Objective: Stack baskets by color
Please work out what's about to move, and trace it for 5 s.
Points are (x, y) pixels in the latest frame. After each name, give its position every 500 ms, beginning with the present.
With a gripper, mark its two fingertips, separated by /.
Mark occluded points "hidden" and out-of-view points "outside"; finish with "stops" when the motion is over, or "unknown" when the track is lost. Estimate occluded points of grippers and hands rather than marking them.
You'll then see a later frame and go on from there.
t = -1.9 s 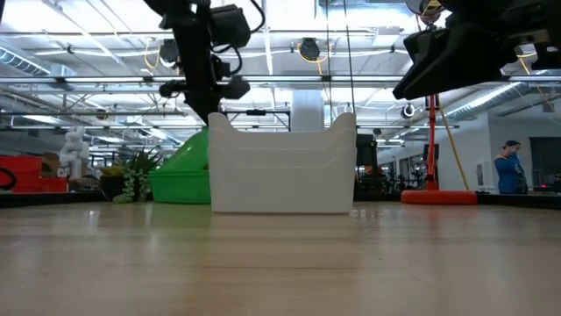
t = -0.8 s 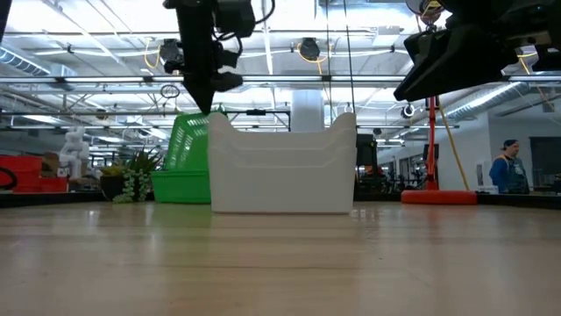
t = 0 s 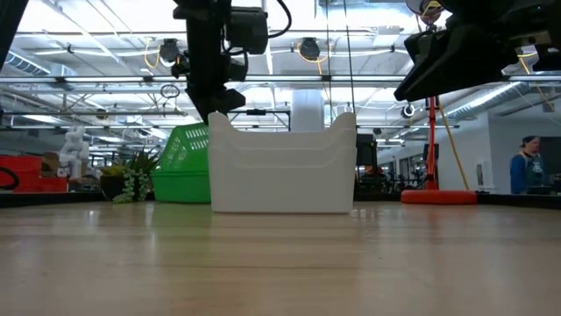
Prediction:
green perforated basket: (193, 159) (188, 174) (187, 183) (187, 183) (187, 183) (187, 183) (172, 183) stops
green perforated basket: (190, 186) (187, 187) (187, 187) (187, 187) (187, 187) (187, 187) (172, 187) stops
white plastic basket: (282, 168) (296, 167) stops
robot's left gripper: (209, 122)/(209, 122) (210, 144)/(212, 146) (208, 133)/(213, 138) (173, 148)/(167, 151) (176, 165)/(164, 168) (173, 171)/(168, 172) (173, 171)/(172, 171) (176, 169)/(173, 170) (182, 132)/(177, 135) (196, 79)/(194, 77) (187, 70)/(185, 68)
robot's right gripper: (399, 98)/(392, 98) (404, 102)/(396, 102) (405, 104)/(397, 103) (418, 113)/(409, 114) (424, 112)/(414, 113) (423, 112)/(414, 113) (422, 111)/(413, 111) (422, 110)/(413, 111) (417, 86)/(408, 88) (455, 4)/(454, 5) (460, 8)/(460, 8)

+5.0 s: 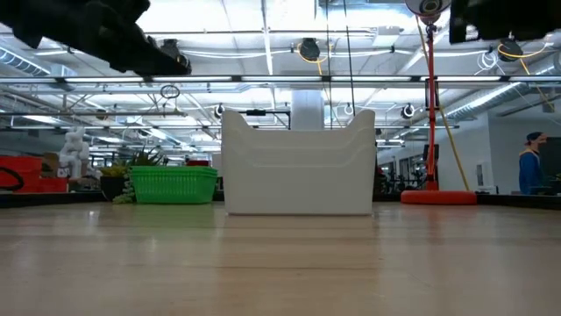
robot's left gripper: (187, 70)/(185, 68) (176, 76)/(176, 75) (172, 92)/(172, 92) (171, 94)/(170, 93) (171, 87)/(171, 87) (172, 85)/(171, 85) (162, 93)/(161, 93) (151, 105)/(151, 105) (142, 78)/(142, 78) (139, 79)/(139, 79) (135, 76)/(135, 76)
robot's right gripper: (460, 8)/(460, 8) (465, 48)/(465, 48) (462, 59)/(462, 59) (453, 57)/(453, 57) (442, 72)/(442, 72) (434, 81)/(434, 81) stops

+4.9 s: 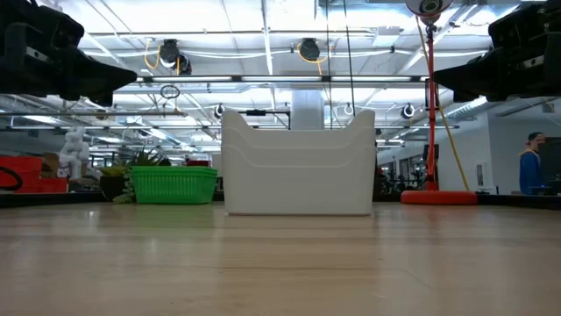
robot's left gripper: (135, 77)/(135, 77) (129, 74)/(129, 74) (126, 69)/(126, 69) (133, 73)/(133, 73) stops

